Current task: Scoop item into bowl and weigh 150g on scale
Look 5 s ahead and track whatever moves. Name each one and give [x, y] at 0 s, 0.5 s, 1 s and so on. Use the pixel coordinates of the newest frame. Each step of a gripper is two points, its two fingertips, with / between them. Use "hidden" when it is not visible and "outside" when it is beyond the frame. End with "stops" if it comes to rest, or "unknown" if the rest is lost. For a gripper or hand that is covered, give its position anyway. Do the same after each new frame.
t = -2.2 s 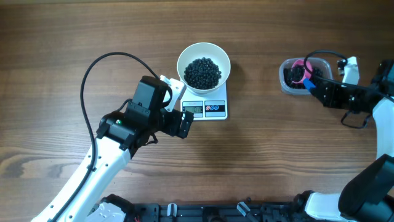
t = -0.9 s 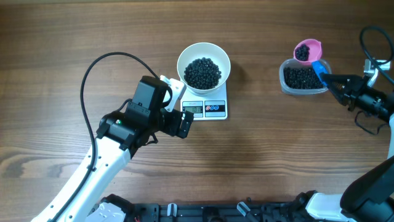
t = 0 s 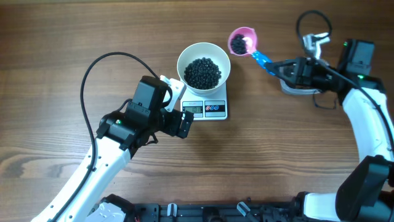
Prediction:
pink scoop with blue handle: [248, 46] [228, 55] [212, 70] [214, 64] [215, 59] [213, 60] [211, 60] [209, 61] [225, 47] [232, 38] [228, 38]
robot's right gripper: [268, 67]/[268, 67] [247, 70]/[247, 70] [232, 85]/[233, 85] [233, 84]/[234, 83] [232, 76]/[233, 75] [228, 78]/[230, 76] [227, 78]/[229, 77] [227, 78]/[229, 77] [228, 73]/[229, 72] [266, 54]/[268, 54] [243, 63]/[244, 62]

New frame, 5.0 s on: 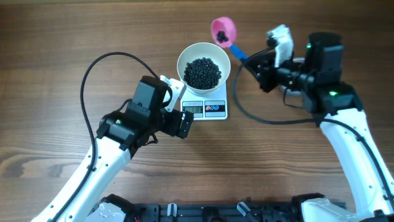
pink scoop with blue handle: [228, 38] [209, 54] [214, 50] [255, 42] [288, 48] [298, 63] [309, 78] [303, 76] [295, 78] [296, 78] [298, 77]
robot's right gripper: [243, 63]/[244, 62] [229, 73]/[230, 72] [233, 70]/[234, 69] [252, 59]/[254, 59] [319, 78]/[322, 78] [320, 90]/[323, 90] [316, 94]/[318, 94] [305, 94]/[307, 94] [296, 96]/[298, 95] [299, 96]/[301, 96] [305, 95]/[307, 95]

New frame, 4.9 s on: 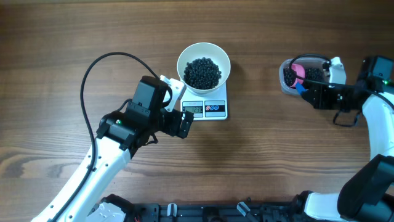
pink scoop with blue handle: [299, 78] [297, 76] [301, 76] [312, 72] [313, 61] [270, 56] [234, 53] [228, 54] [221, 54] [215, 55] [210, 58]
robot's right gripper: [304, 95]/[306, 95] [306, 94]/[307, 94] [310, 93]/[311, 94] [323, 90]/[324, 91] [331, 81]/[331, 82] [295, 73]/[295, 74] [248, 75]/[248, 75] [231, 74]/[232, 74] [232, 74]/[234, 73] [233, 73]/[235, 72] [229, 76]/[230, 75]

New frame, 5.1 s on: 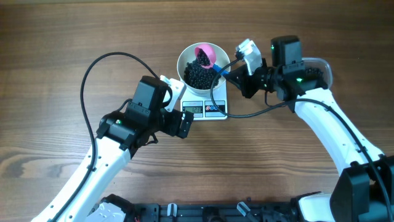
pink scoop with blue handle: [209, 59] [210, 58] [211, 58] [212, 59] [212, 60] [209, 62] [215, 57] [234, 43] [255, 33] [280, 26] [305, 20]
robot's right gripper: [228, 76]/[229, 75] [228, 76]/[230, 75] [230, 76]/[231, 74] [231, 76]/[233, 74] [230, 78]/[231, 77] [228, 78]/[230, 76] [230, 76]/[231, 74] [231, 69]/[232, 68] [277, 65]/[279, 65] [306, 66]/[308, 66] [315, 52]/[317, 52]

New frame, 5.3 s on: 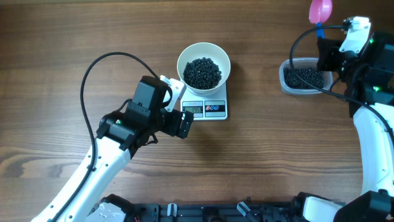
pink scoop with blue handle: [320, 16] [316, 37] [311, 59] [310, 73] [306, 77] [301, 78] [298, 79] [300, 78] [298, 76] stops
robot's right gripper: [321, 40]/[323, 40] [317, 52]/[319, 53] [316, 83]/[318, 82] [317, 93]/[319, 93] [310, 96]/[312, 96] [303, 95]/[305, 95] [301, 95]/[303, 95] [308, 95]/[309, 96] [306, 92]/[307, 92] stops

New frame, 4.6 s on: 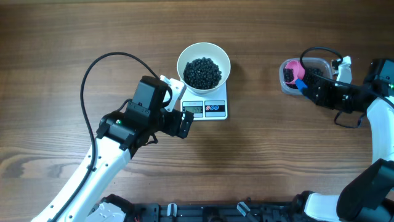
pink scoop with blue handle: [296, 75] [299, 72] [315, 68] [302, 47] [254, 37] [222, 44] [218, 55] [216, 58] [216, 56] [215, 55] [211, 58]
robot's right gripper: [305, 92]/[306, 92] [309, 89]/[310, 90] [324, 86]/[324, 87] [317, 72]/[317, 73] [268, 58]/[268, 58] [237, 67]/[238, 67] [235, 75]/[236, 74] [235, 75]/[237, 75] [237, 77]/[239, 76] [233, 74]/[235, 73] [225, 79]/[226, 77]

